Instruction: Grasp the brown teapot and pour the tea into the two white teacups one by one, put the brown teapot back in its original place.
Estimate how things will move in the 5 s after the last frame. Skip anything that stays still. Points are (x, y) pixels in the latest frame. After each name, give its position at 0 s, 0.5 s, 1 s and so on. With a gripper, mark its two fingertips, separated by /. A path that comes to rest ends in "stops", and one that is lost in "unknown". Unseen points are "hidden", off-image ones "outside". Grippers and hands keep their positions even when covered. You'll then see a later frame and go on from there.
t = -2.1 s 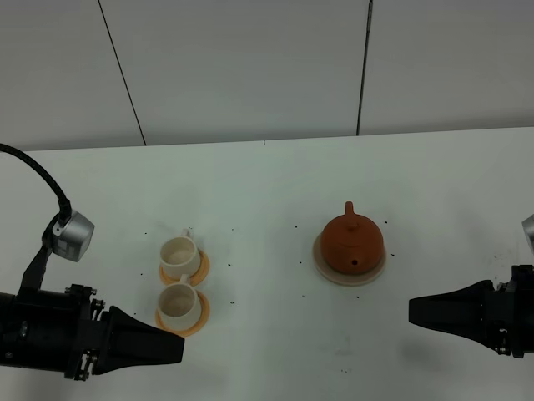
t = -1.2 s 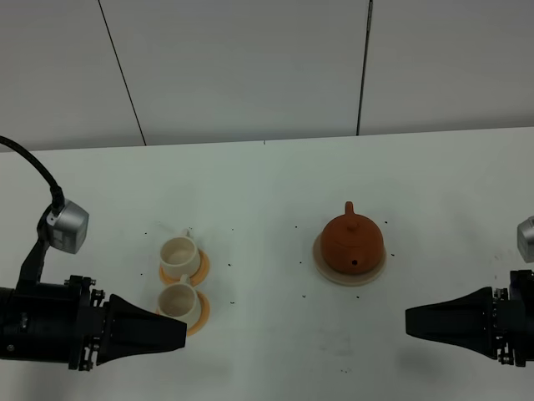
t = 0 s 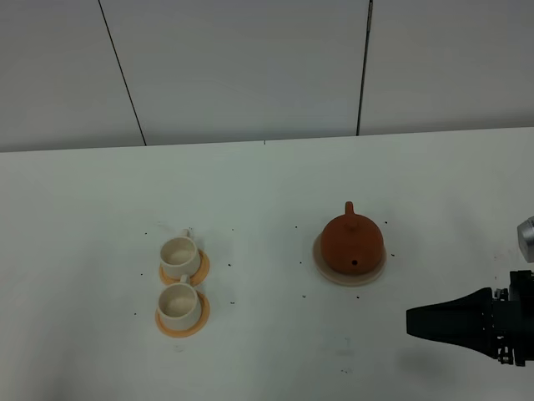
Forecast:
right gripper: (408, 320)/(409, 325) (408, 320)/(409, 325) (408, 320)/(409, 325) (408, 320)/(409, 325) (407, 312)/(408, 317) (414, 218)/(415, 223) (392, 162)/(399, 166) (349, 148)/(376, 157) (358, 145)/(390, 148) (345, 177)/(376, 175) (338, 201)/(370, 193)

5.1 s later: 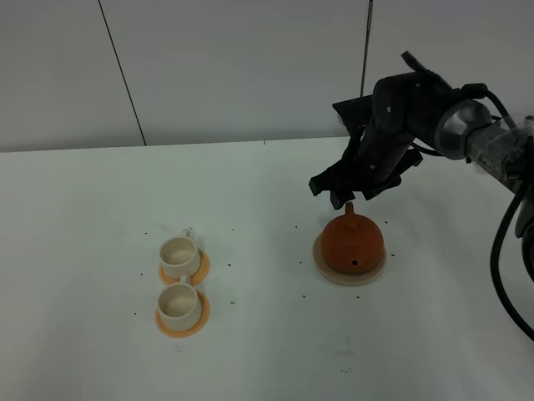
right gripper: (336, 206)/(368, 197) (342, 205)/(374, 194) (347, 206)/(379, 195) (359, 209)/(391, 198) (371, 211)/(403, 201) (378, 213)/(409, 203) (377, 211)/(409, 198) (383, 207)/(416, 194) (383, 208)/(416, 195) (384, 212)/(417, 199) (386, 215)/(419, 201)

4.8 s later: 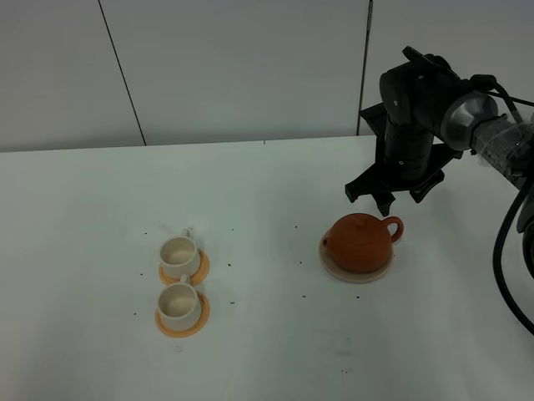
right gripper: (385, 215)/(418, 201) (387, 215)/(420, 201) (391, 221)/(425, 215) (396, 224)/(431, 217) (395, 224)/(431, 217) (396, 229)/(429, 227) (396, 231)/(429, 230) (394, 209)/(425, 200) (391, 187)/(421, 171) (389, 178)/(411, 158) (397, 189)/(411, 168)

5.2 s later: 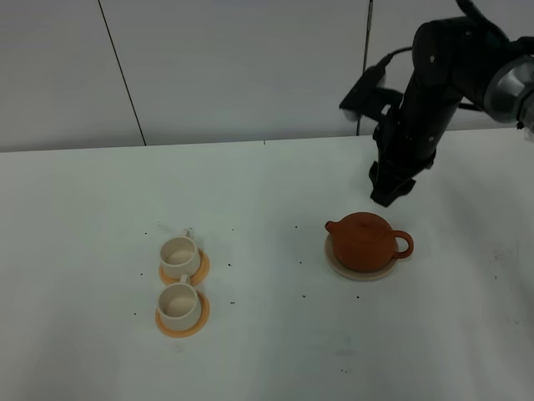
right gripper: (400, 195)/(413, 173) (416, 205)/(421, 184) (420, 221)/(421, 199) (414, 235)/(417, 214) (412, 237)/(415, 216) (413, 240)/(415, 220) (414, 240)/(416, 219) (414, 243)/(415, 222) stops

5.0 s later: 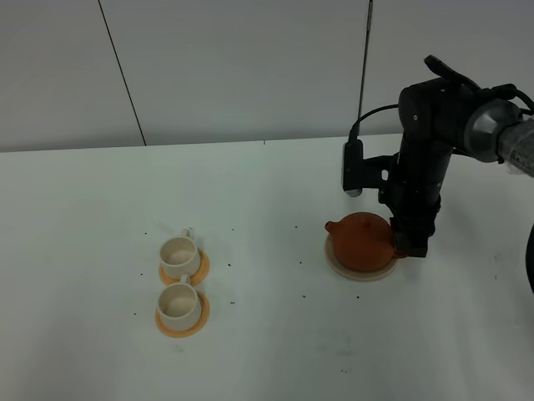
brown teapot: (365, 241) (365, 241) (365, 240) (365, 240) (365, 240) (364, 239) (359, 231) (347, 207) (333, 197) (292, 204) (252, 208)
right gripper: (413, 246)/(413, 225) (409, 245)/(409, 227) (407, 242)/(407, 232) (406, 239)/(406, 233) (406, 239)/(406, 233) (406, 237)/(406, 231) (401, 230)/(401, 224) (385, 213)/(387, 207) (370, 207)/(373, 202) (329, 215)/(331, 209) (288, 218)/(290, 212)

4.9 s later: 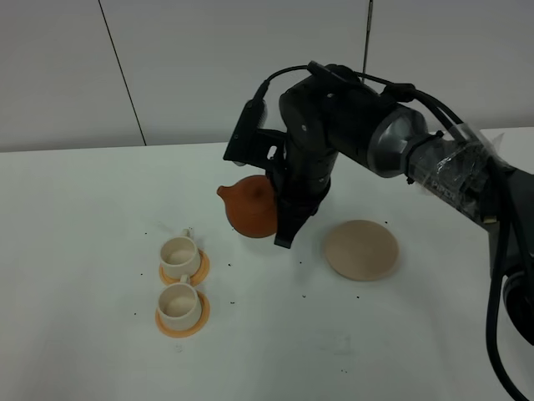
brown teapot: (257, 206) (238, 212) (229, 213) (224, 222) (220, 227) (219, 227) (216, 227) (213, 228) stops
right gripper: (293, 217)/(295, 211) (274, 221)/(276, 215) (265, 219)/(266, 213) (260, 226)/(260, 220) (256, 225)/(256, 219) (255, 222)/(255, 216) (251, 218)/(249, 212) (245, 215)/(244, 210) (244, 214)/(243, 208) stops

